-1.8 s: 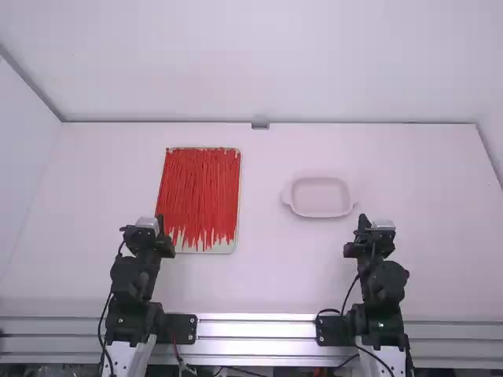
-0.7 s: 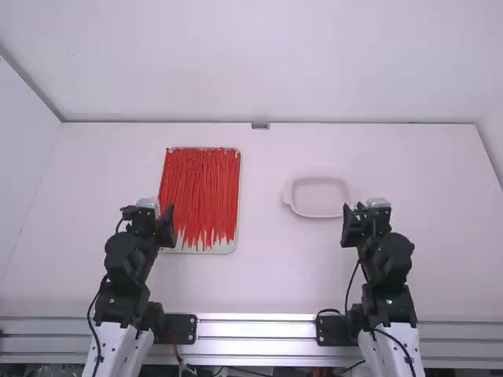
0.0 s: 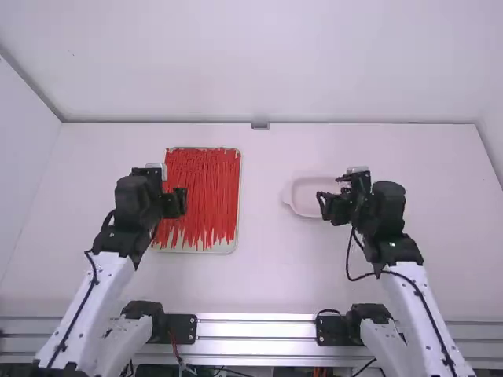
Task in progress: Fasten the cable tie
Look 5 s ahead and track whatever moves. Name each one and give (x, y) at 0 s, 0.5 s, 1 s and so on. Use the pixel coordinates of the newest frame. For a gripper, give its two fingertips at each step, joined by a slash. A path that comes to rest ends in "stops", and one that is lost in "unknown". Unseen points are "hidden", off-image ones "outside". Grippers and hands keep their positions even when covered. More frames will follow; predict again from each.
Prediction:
robot's left gripper: (162, 191)/(187, 190) (164, 173)/(194, 170) (170, 172)/(200, 169) (172, 167)/(201, 164) (174, 164)/(203, 161) (175, 163)/(203, 158) (177, 162)/(204, 157) (185, 162)/(206, 158) (193, 165)/(208, 162) (194, 164)/(204, 162) (194, 168)/(204, 166)
robot's right gripper: (317, 194)/(340, 190) (303, 190)/(335, 185) (306, 186)/(339, 184) (297, 180)/(329, 178) (293, 173)/(325, 169) (291, 174)/(320, 172) (278, 184)/(307, 177) (269, 189)/(297, 181) stops

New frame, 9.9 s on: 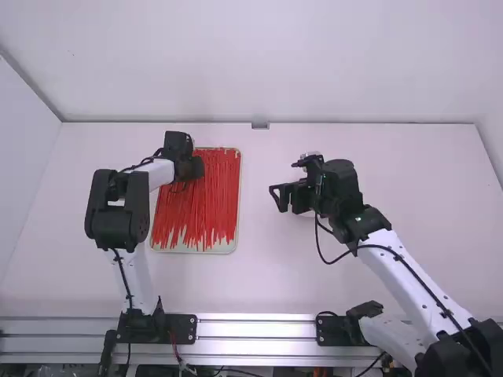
red cable tie: (196, 197) (196, 192) (196, 187) (194, 186) (194, 189) (217, 190) (243, 193) (247, 193) (253, 187) (266, 177) (269, 172)
robot's left gripper: (197, 170)/(201, 169) (198, 172)/(200, 172) (198, 154)/(199, 154) (181, 115)/(182, 115) (183, 142)/(184, 142) (219, 141)/(220, 141) (245, 144)/(247, 145) (248, 144)/(249, 145) (238, 140)/(261, 148) (226, 116)/(251, 140) (246, 115)/(250, 147)
robot's right gripper: (271, 188)/(300, 180) (271, 188)/(300, 180) (270, 186)/(299, 178) (265, 177)/(292, 167) (258, 174)/(283, 160) (235, 187)/(253, 171) (229, 192)/(246, 175) (240, 181)/(242, 179) (246, 175)/(246, 175) (268, 164)/(268, 164) (269, 159)/(269, 159)

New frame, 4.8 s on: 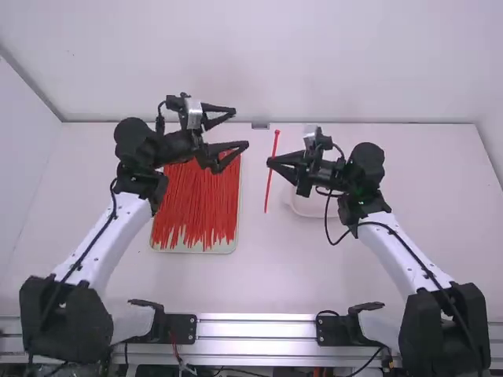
red cable tie: (270, 170) (268, 174) (266, 178) (264, 180) (263, 178) (257, 171) (255, 164) (253, 156) (253, 159) (253, 165) (253, 170)
robot's left gripper: (236, 112)/(248, 144) (264, 122)/(260, 152) (272, 143)/(269, 156) (271, 146)/(269, 155) (272, 147)/(272, 147) (257, 131)/(257, 131) (254, 103)/(254, 103) (256, 101)/(256, 101) (256, 110)/(256, 110) (255, 117)/(255, 117) (255, 121)/(255, 121)
robot's right gripper: (268, 161)/(268, 161) (268, 164)/(268, 164) (258, 173)/(258, 173) (261, 171)/(261, 171) (261, 171)/(262, 169) (258, 178)/(267, 152) (265, 177)/(276, 142) (260, 183)/(269, 142) (257, 183)/(262, 147) (250, 192)/(251, 159) (247, 199)/(247, 172)

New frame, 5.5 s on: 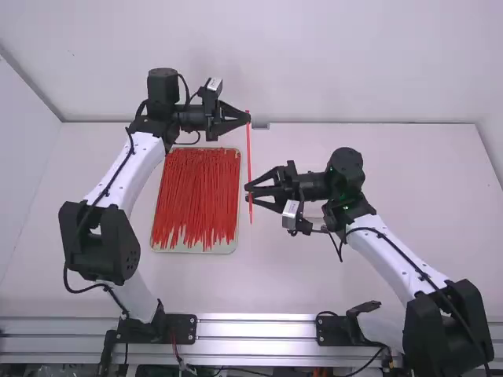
red cable tie: (249, 167) (249, 166) (249, 165) (249, 166) (249, 165) (250, 156) (251, 153) (253, 155) (255, 160) stops
robot's left gripper: (250, 118)/(250, 118) (250, 117)/(250, 117) (249, 117)/(249, 117) (250, 123)/(250, 123) (249, 132)/(249, 132) (250, 128)/(250, 128) (250, 129)/(250, 129) (251, 134)/(251, 134) (263, 142)/(263, 142) stops
robot's right gripper: (247, 197)/(246, 188) (247, 194)/(247, 192) (247, 193)/(247, 193) (247, 194)/(247, 194) (247, 193)/(247, 193) (248, 180)/(248, 180) (251, 169)/(251, 169) (254, 170)/(254, 170) (250, 173)/(250, 173) stops

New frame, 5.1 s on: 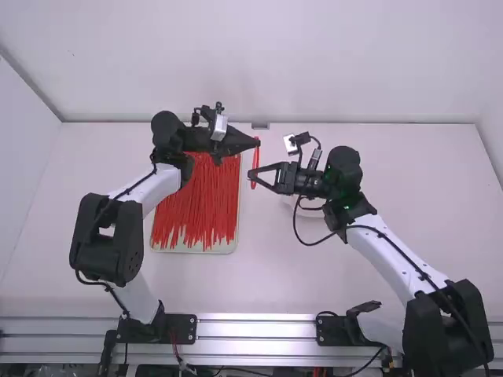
robot's right gripper: (249, 173)/(249, 173) (252, 170)/(252, 170) (252, 170)/(252, 170) (255, 167)/(255, 167) (254, 168)/(254, 168) (255, 167)/(255, 167) (255, 169)/(255, 169) stops

